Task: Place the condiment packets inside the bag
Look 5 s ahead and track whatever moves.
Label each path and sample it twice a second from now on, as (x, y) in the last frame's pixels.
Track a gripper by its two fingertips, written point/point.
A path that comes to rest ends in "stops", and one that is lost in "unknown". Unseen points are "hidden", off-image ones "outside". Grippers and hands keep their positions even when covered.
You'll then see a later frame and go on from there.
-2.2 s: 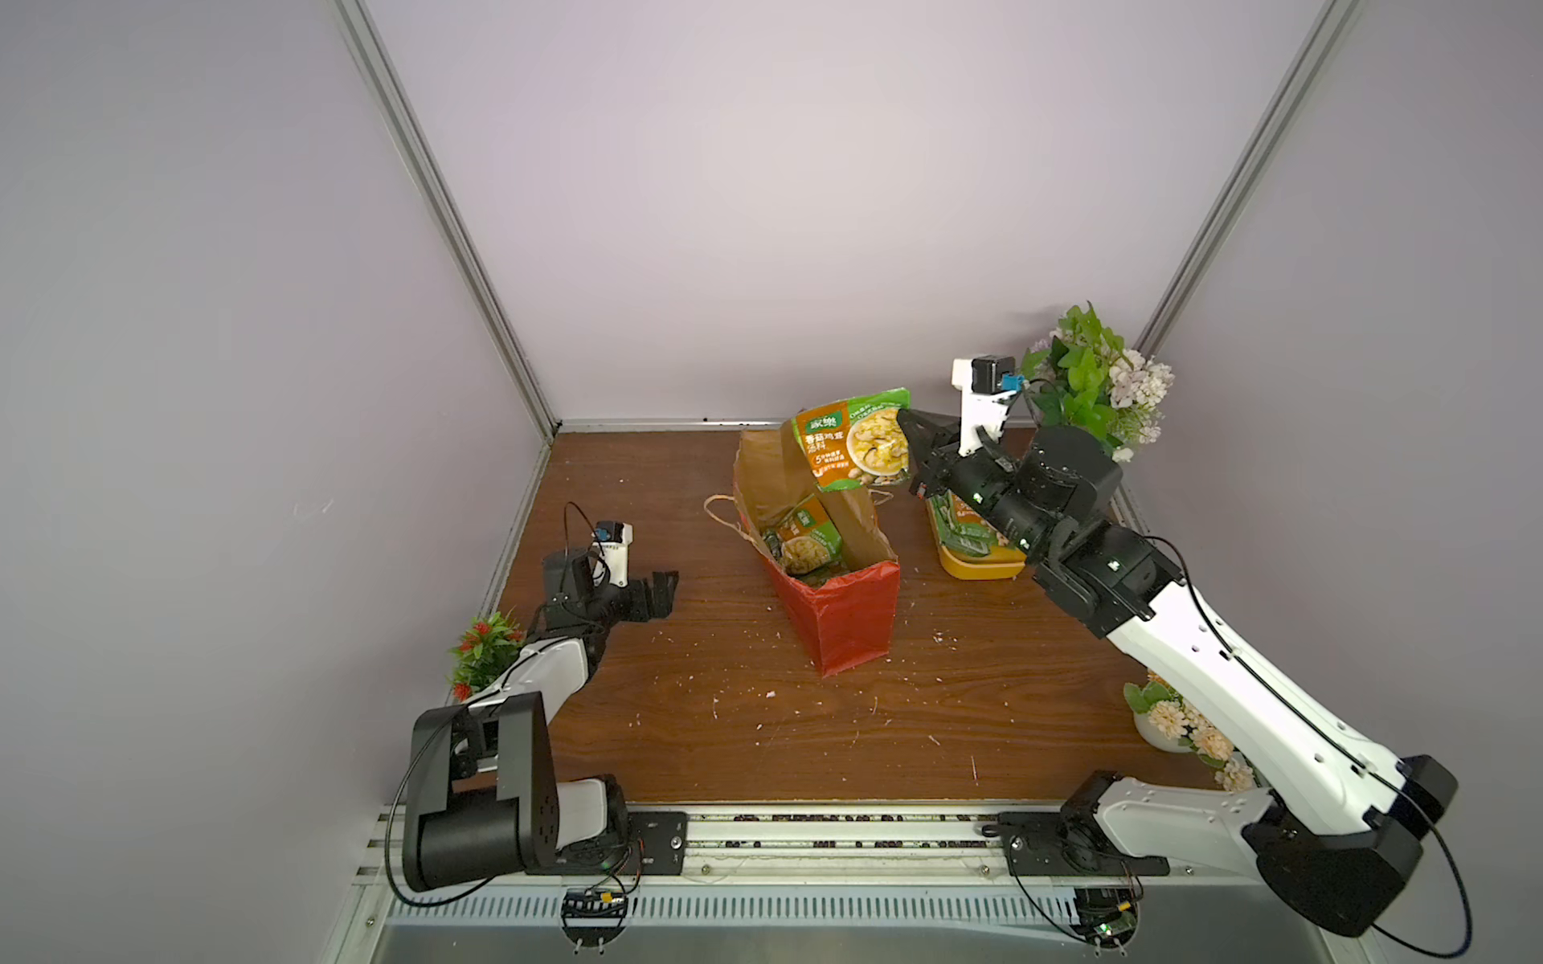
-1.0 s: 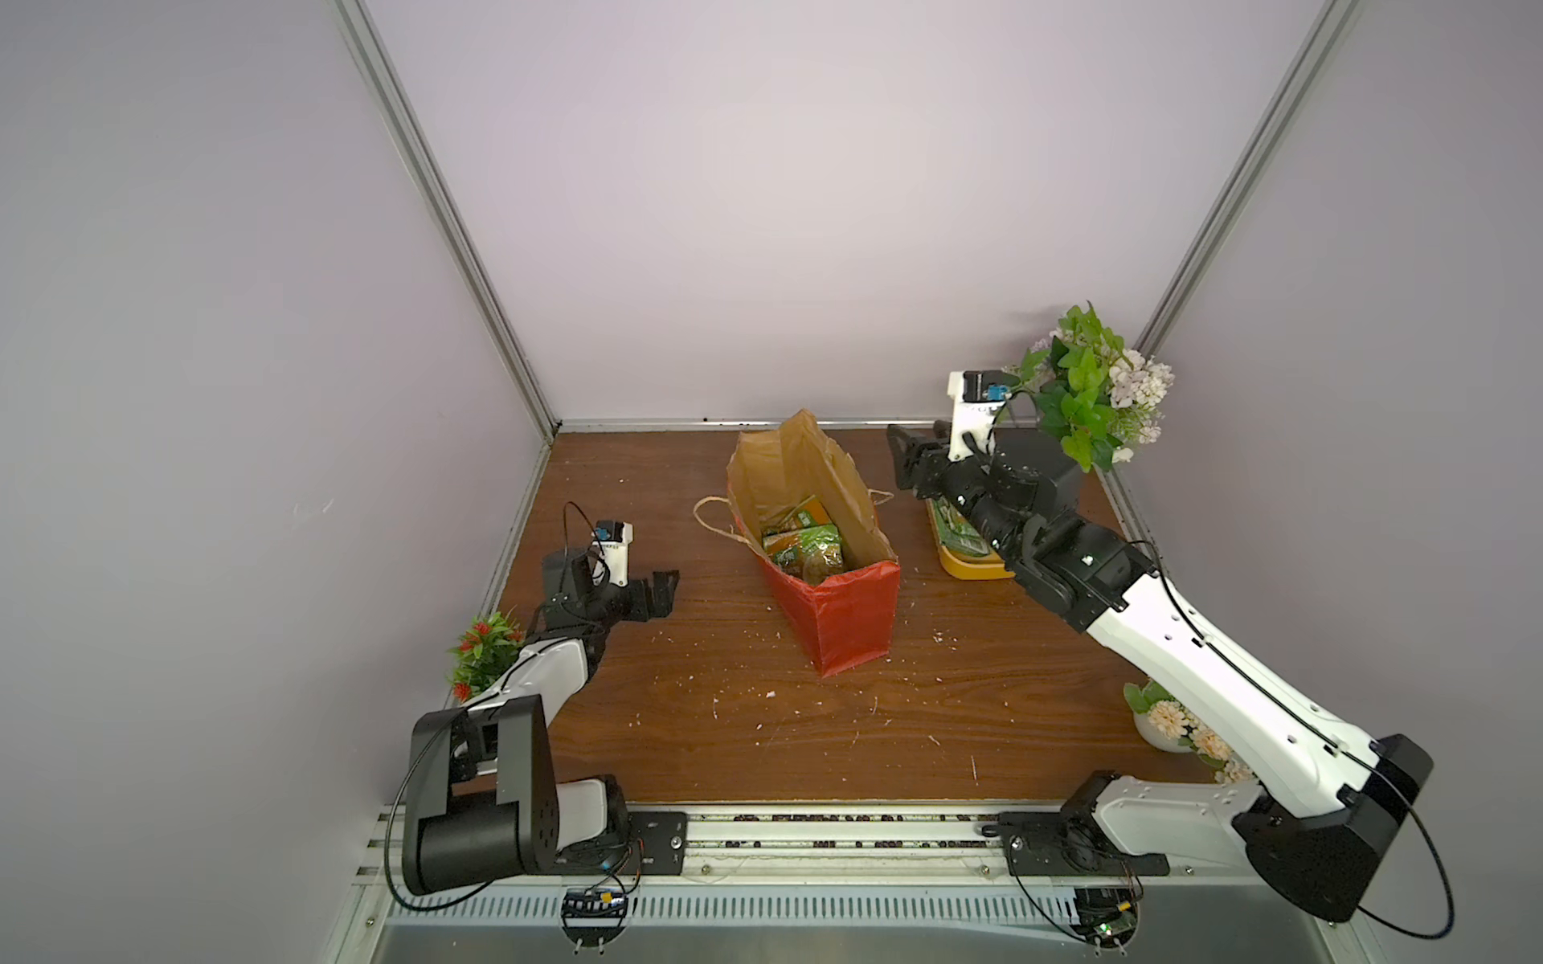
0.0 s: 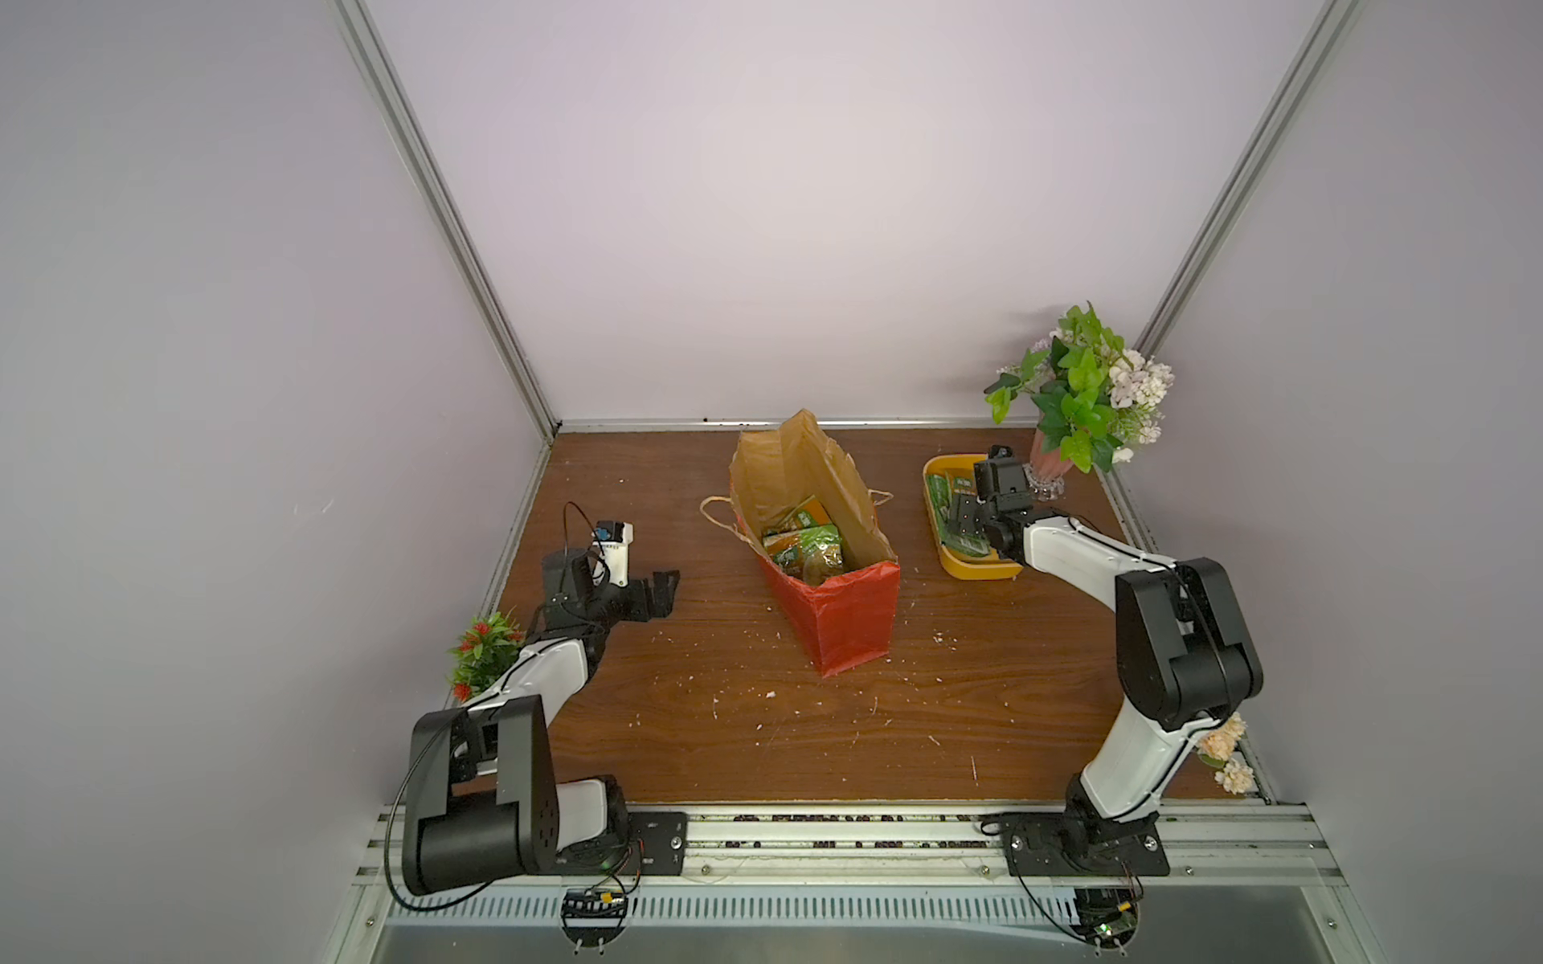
orange and green soup packet: (967, 516) (967, 513) (967, 509) (969, 501) (971, 493) (937, 467) (849, 450) (809, 486) (806, 531) (805, 549) (805, 549)
robot's right gripper: (957, 507)/(1001, 513) (951, 512)/(997, 517) (959, 513)/(989, 517) (982, 514)/(989, 515) (983, 499)/(988, 500) (947, 482)/(950, 482) (865, 472)/(866, 470) (826, 496)/(833, 491) (864, 456)/(891, 448) (951, 473)/(995, 484) (953, 498)/(1000, 513)

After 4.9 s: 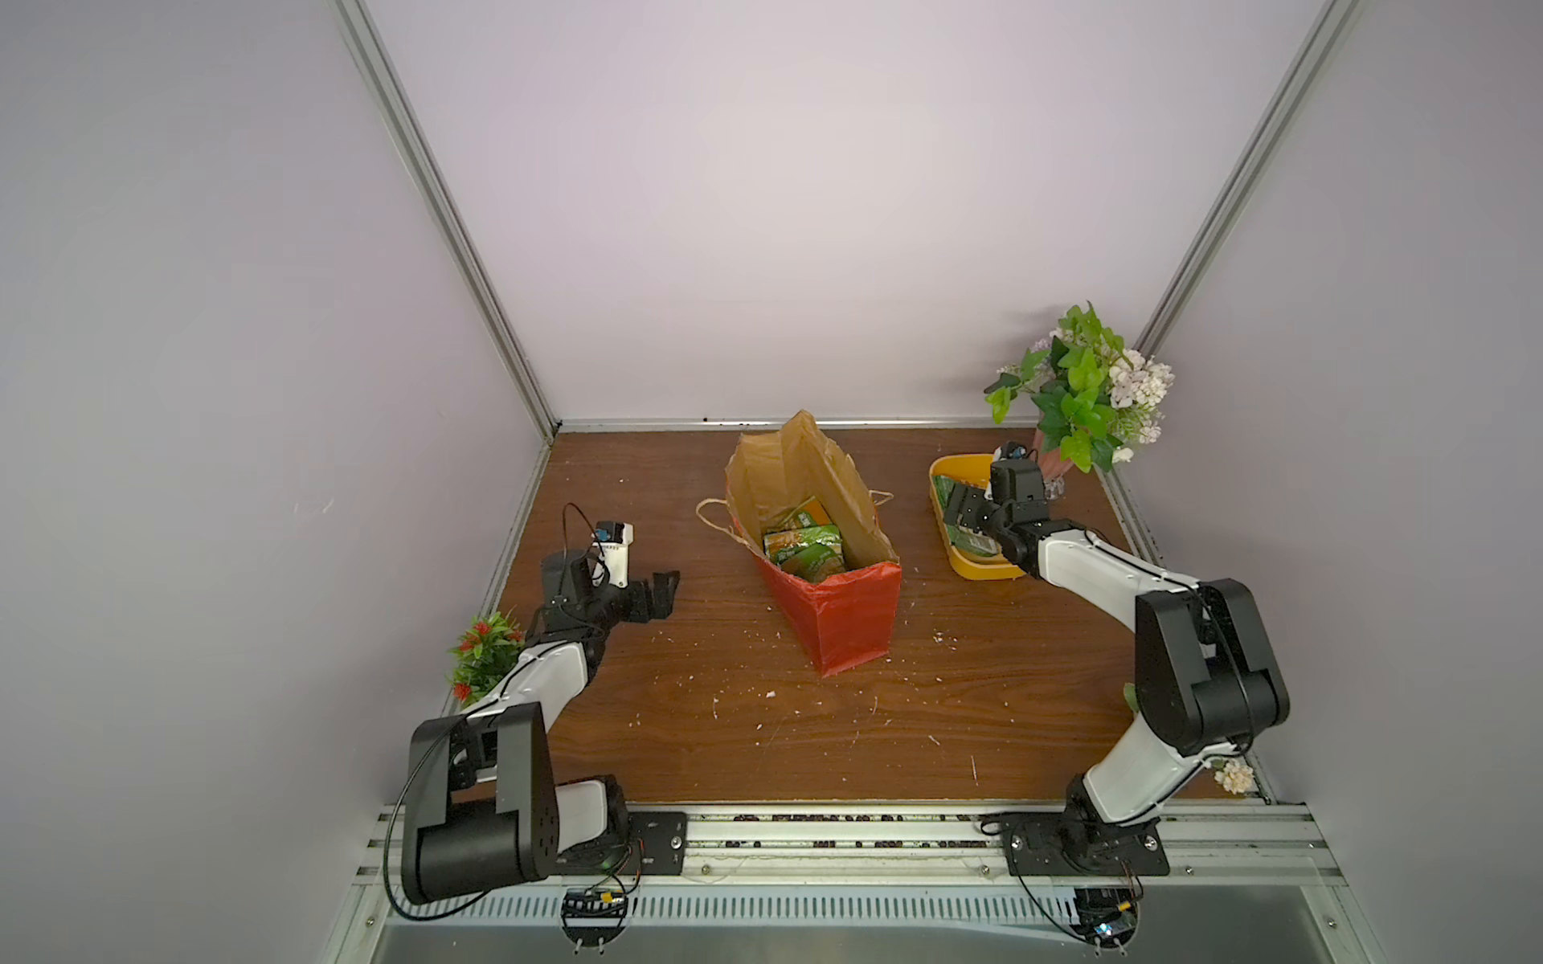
robot's right gripper: (951, 495)/(997, 509) (962, 494)/(1006, 513) (963, 486)/(990, 503) (979, 489)/(985, 494) (973, 476)/(1006, 499) (968, 498)/(986, 510) (969, 505)/(969, 505) (964, 485)/(968, 490) (943, 466)/(979, 476) (941, 500)/(977, 503) (941, 498)/(971, 500)

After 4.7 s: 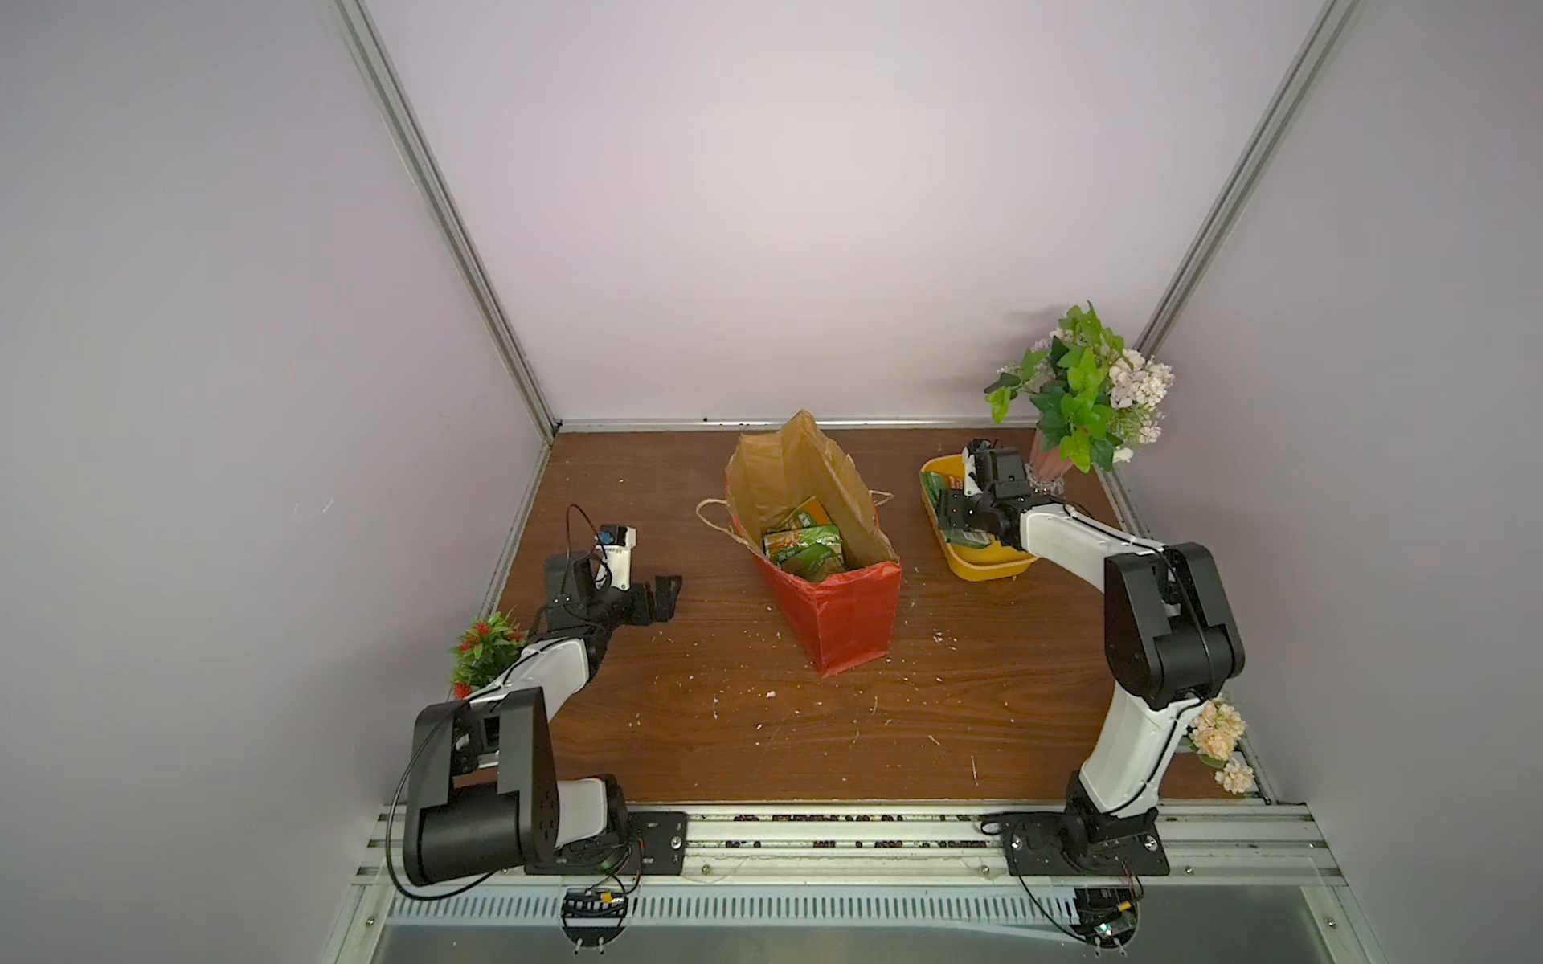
green and white packet with orange front: (967, 511) (968, 508) (974, 495) (979, 459) (957, 443) (893, 443) (829, 470) (808, 515) (801, 533) stops
yellow plastic tray: (979, 516) (982, 518) (984, 518) (984, 518) (984, 518) (984, 518) (984, 518) (984, 518) (981, 518) (991, 526) (1010, 540)
robot's right gripper: (938, 505)/(974, 507) (947, 495)/(966, 496) (966, 480)/(967, 480) (985, 455)/(985, 455) (971, 435)/(972, 435) (917, 429)/(917, 429) (832, 461)/(832, 461) (831, 443)/(860, 430) (967, 485)/(1006, 492) (976, 534)/(1010, 541) (955, 551)/(980, 561)

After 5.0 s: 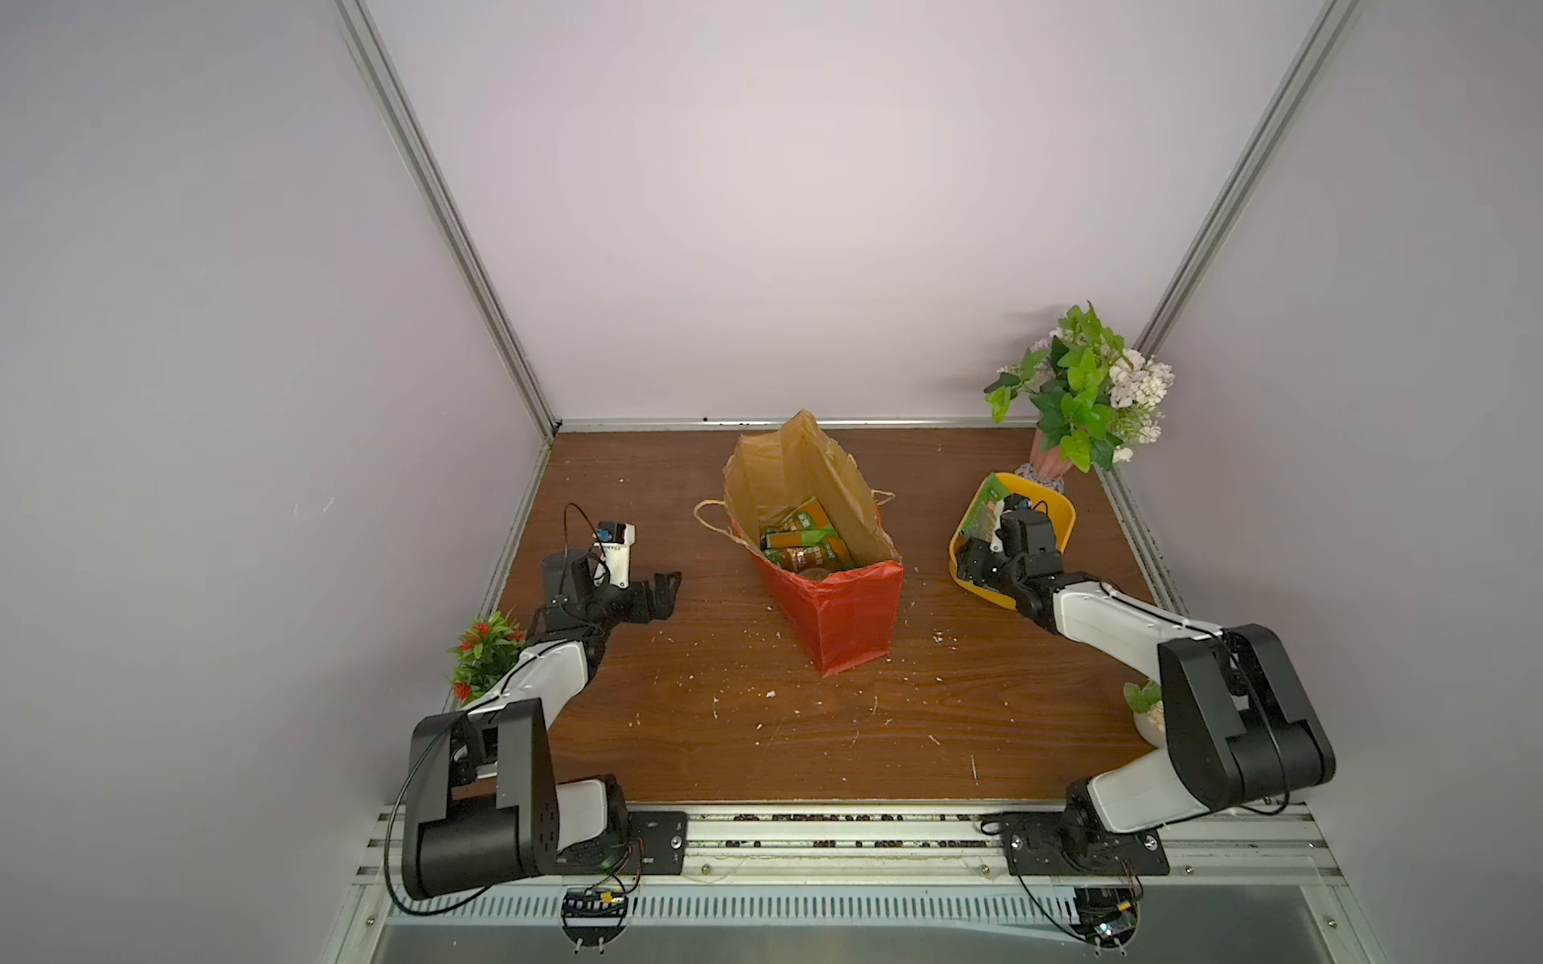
green condiment packet: (984, 523) (990, 552) (996, 571) (1000, 572) (999, 569) (999, 567) (1004, 568) (1011, 564) (1023, 552) (1027, 543) (1006, 530)
robot's right gripper: (955, 551)/(980, 561) (970, 518)/(1010, 535) (974, 545)/(1023, 560) (980, 548)/(1008, 553) (985, 546)/(985, 546) (998, 512)/(1003, 514) (968, 558)/(1020, 542) (971, 585)/(1014, 559) (993, 555)/(1038, 537) (999, 540)/(1018, 537) (1004, 539)/(1006, 539)

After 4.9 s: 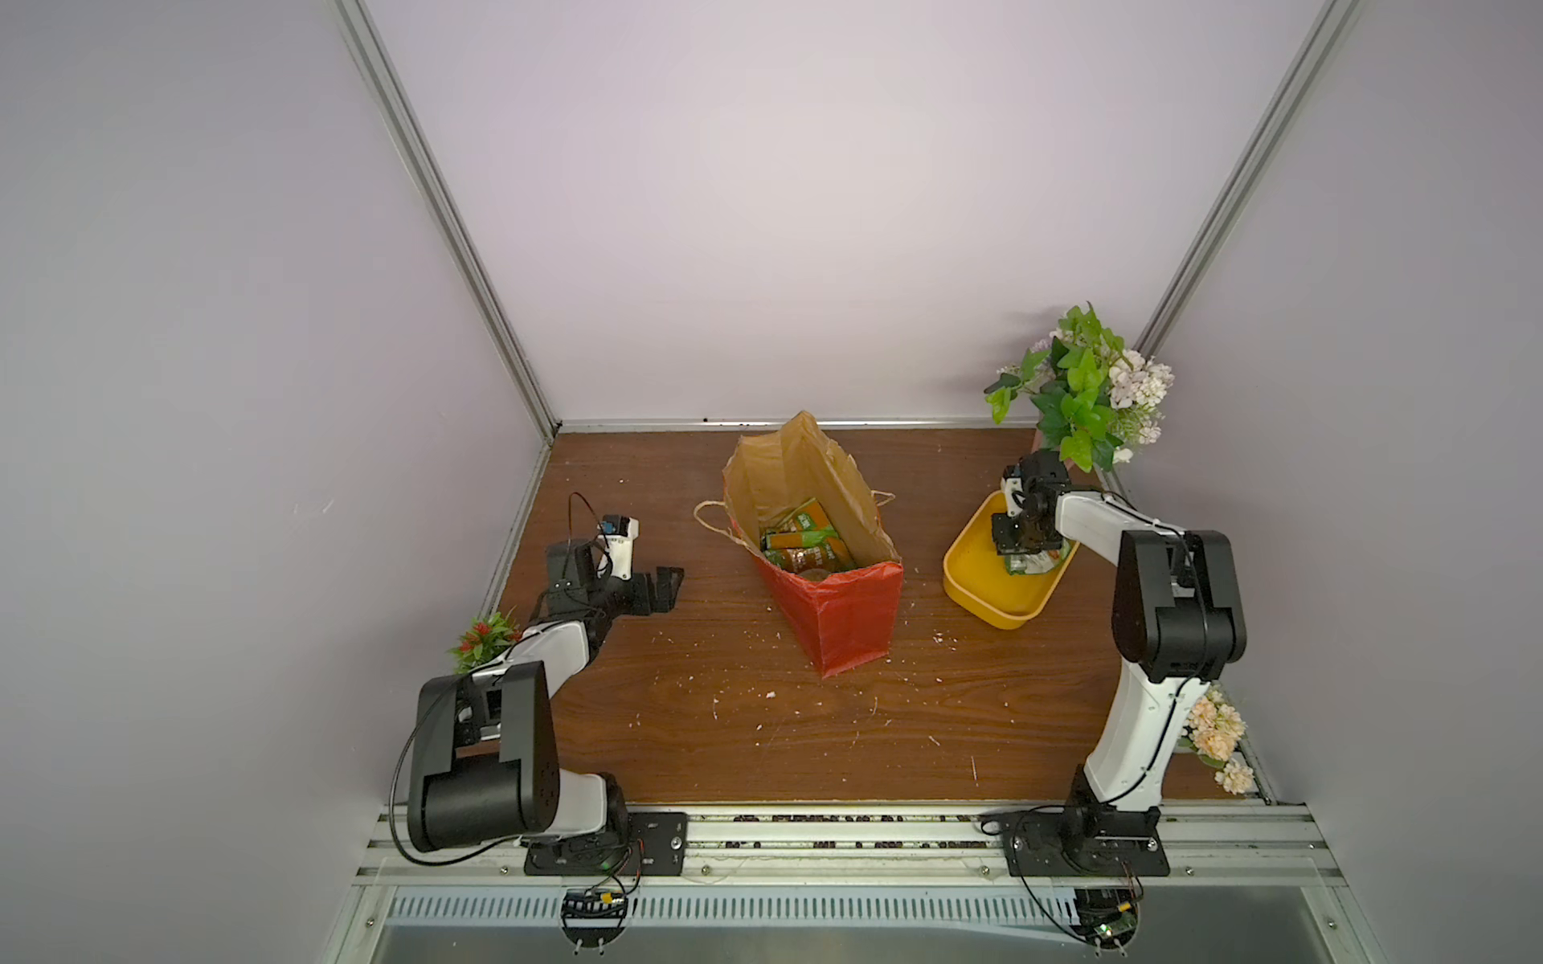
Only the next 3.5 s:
green condiment packet: (1027, 545) (922, 472) (840, 461) (796, 542) stops
robot's left gripper: (633, 567)/(681, 572) (633, 571)/(681, 576) (620, 569)/(670, 571) (614, 567)/(666, 570) (610, 568)/(662, 569) (595, 571)/(650, 565) (600, 578)/(658, 571) (592, 555)/(650, 545)
robot's right gripper: (1005, 540)/(1007, 540) (957, 447)/(959, 447) (792, 447)/(793, 446) (776, 500)/(797, 483) (840, 493)/(889, 460) (970, 580)/(1032, 576) (997, 583)/(1062, 583) (1009, 547)/(1071, 551)

